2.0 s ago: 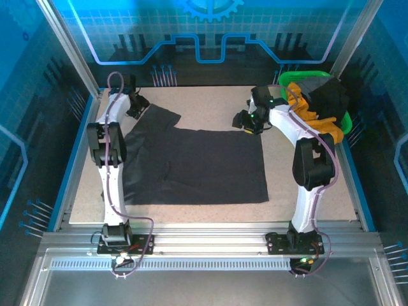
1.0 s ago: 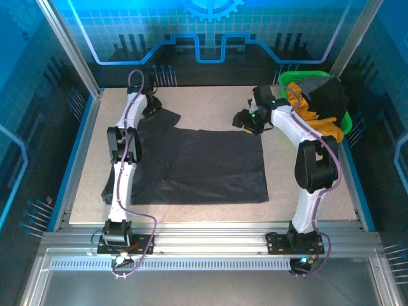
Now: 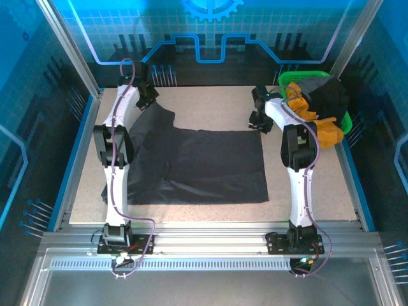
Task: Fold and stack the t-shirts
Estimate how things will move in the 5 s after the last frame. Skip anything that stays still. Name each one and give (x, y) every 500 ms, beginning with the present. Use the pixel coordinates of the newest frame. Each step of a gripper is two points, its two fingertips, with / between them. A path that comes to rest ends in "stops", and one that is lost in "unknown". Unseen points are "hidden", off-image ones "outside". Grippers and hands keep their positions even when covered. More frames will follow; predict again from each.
dark grey t-shirt: (185, 163) (185, 166) (185, 169) (186, 174) (186, 178) stops
robot's left gripper: (151, 103)/(151, 103) (151, 108)/(151, 108) (136, 125)/(136, 125) (117, 163)/(118, 163) (117, 186)/(117, 186) (117, 192)/(117, 192) (128, 172)/(132, 167) (161, 167)/(164, 166) (150, 180)/(154, 177) (115, 166)/(121, 156) (116, 161)/(116, 160)
robot's right gripper: (255, 129)/(261, 132) (257, 132)/(257, 132) (256, 124)/(256, 124) (262, 146)/(262, 146) (263, 158)/(263, 158) (264, 163)/(271, 164) (254, 160)/(255, 160) (257, 176)/(259, 177) (258, 169)/(261, 170) (253, 164)/(257, 166) (254, 162)/(257, 164)

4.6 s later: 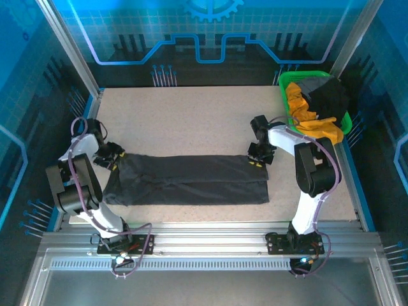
dark grey t-shirt: (186, 180) (186, 180) (186, 180) (186, 180) (186, 180) (186, 179) (186, 178) (187, 170) (189, 151) (189, 144) (189, 144)
robot's left gripper: (116, 165)/(122, 156) (111, 160)/(111, 160) (108, 157)/(111, 149) (119, 161)/(123, 154) (118, 158)/(118, 157) (112, 156)/(113, 153) (142, 160)/(146, 156) (150, 160)/(154, 157) (151, 134)/(158, 128) (146, 137)/(154, 133) (153, 141)/(153, 141)
robot's right gripper: (253, 163)/(257, 164) (254, 162)/(257, 164) (254, 162)/(258, 163) (254, 162)/(258, 163) (254, 162)/(258, 163) (254, 159)/(257, 160) (246, 153)/(249, 154) (241, 156)/(244, 157) (242, 127)/(245, 129) (240, 125)/(245, 127) (232, 126)/(237, 129)

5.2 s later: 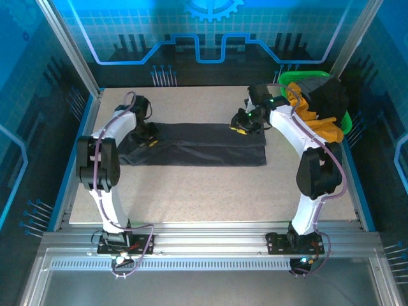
robot's left gripper: (154, 143)/(154, 143) (163, 169)/(166, 165) (152, 155)/(154, 152) (152, 176)/(154, 173) (132, 152)/(135, 147) (131, 153)/(136, 149) (129, 154)/(134, 150) (132, 147)/(133, 147) (125, 126)/(125, 126) (123, 133)/(124, 133) (113, 137)/(118, 134)
robot's right gripper: (232, 128)/(238, 130) (234, 136)/(240, 139) (235, 140)/(240, 143) (229, 137)/(234, 140) (222, 132)/(227, 135) (218, 131)/(224, 134) (217, 131)/(224, 135) (218, 132)/(224, 135) (218, 132)/(224, 136) (220, 135)/(226, 138) (234, 133)/(240, 136)

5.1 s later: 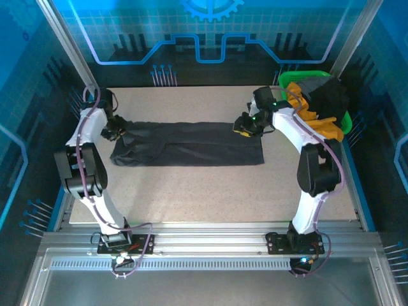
dark grey t-shirt: (188, 144) (189, 144) (189, 144) (196, 146) (215, 147) (213, 145) (213, 145) (213, 145) (208, 154) (206, 152) (205, 136)
robot's left gripper: (119, 137)/(121, 134) (135, 151)/(135, 150) (144, 144)/(147, 141) (163, 148)/(165, 145) (194, 122)/(197, 119) (199, 116)/(205, 111) (182, 186)/(190, 181) (195, 205)/(202, 202) (190, 213)/(190, 213) (189, 210)/(189, 210) (186, 160)/(187, 160)
robot's right gripper: (235, 131)/(241, 133) (240, 132)/(245, 134) (243, 129)/(248, 131) (250, 144)/(255, 145) (241, 185)/(247, 187) (224, 181)/(232, 184) (239, 184)/(249, 187) (239, 192)/(243, 193) (236, 201)/(236, 201) (234, 204)/(234, 204) (229, 156)/(229, 156)

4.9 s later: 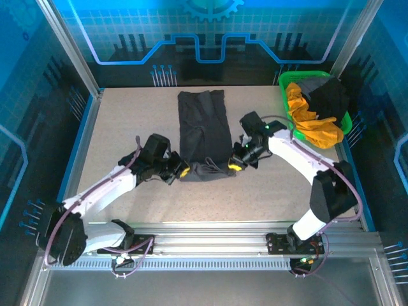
dark grey t-shirt: (205, 137) (205, 132) (205, 131) (205, 131) (205, 131) (205, 131) (205, 131) (204, 124) (202, 115) (203, 156) (204, 143)
robot's left gripper: (188, 170)/(188, 170) (187, 139)/(187, 139) (181, 138)/(187, 130) (177, 177)/(181, 167) (179, 175)/(182, 167) (184, 167)/(187, 158) (183, 173)/(186, 164) (185, 153)/(185, 153) (181, 134)/(181, 134) (179, 193)/(179, 193) (178, 153)/(178, 153)
robot's right gripper: (231, 168)/(231, 168) (225, 137)/(225, 137) (228, 128)/(239, 135) (231, 162)/(241, 169) (230, 163)/(234, 166) (230, 161)/(230, 161) (230, 160)/(230, 160) (229, 150)/(229, 150) (229, 127)/(229, 127) (233, 190)/(233, 190) (231, 152)/(231, 153)

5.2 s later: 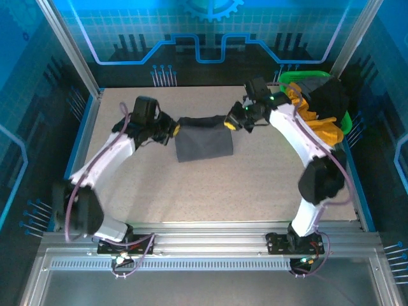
dark grey t-shirt: (204, 138) (203, 132) (203, 131) (198, 128) (165, 115) (135, 107) (131, 106) stops
robot's left gripper: (177, 128)/(178, 128) (178, 113)/(182, 104) (206, 157)/(211, 146) (217, 149)/(218, 144) (178, 129)/(178, 128) (143, 116)/(144, 116) (134, 124)/(145, 108) (128, 134)/(147, 118) (120, 167)/(143, 163) (119, 148)/(140, 142) (128, 142)/(149, 139)
robot's right gripper: (227, 125)/(227, 125) (222, 107)/(229, 114) (236, 134)/(245, 143) (245, 138)/(253, 147) (246, 140)/(253, 149) (241, 132)/(248, 141) (237, 120)/(248, 132) (251, 106)/(267, 119) (272, 154)/(296, 156) (267, 144)/(289, 143) (264, 143)/(285, 140)

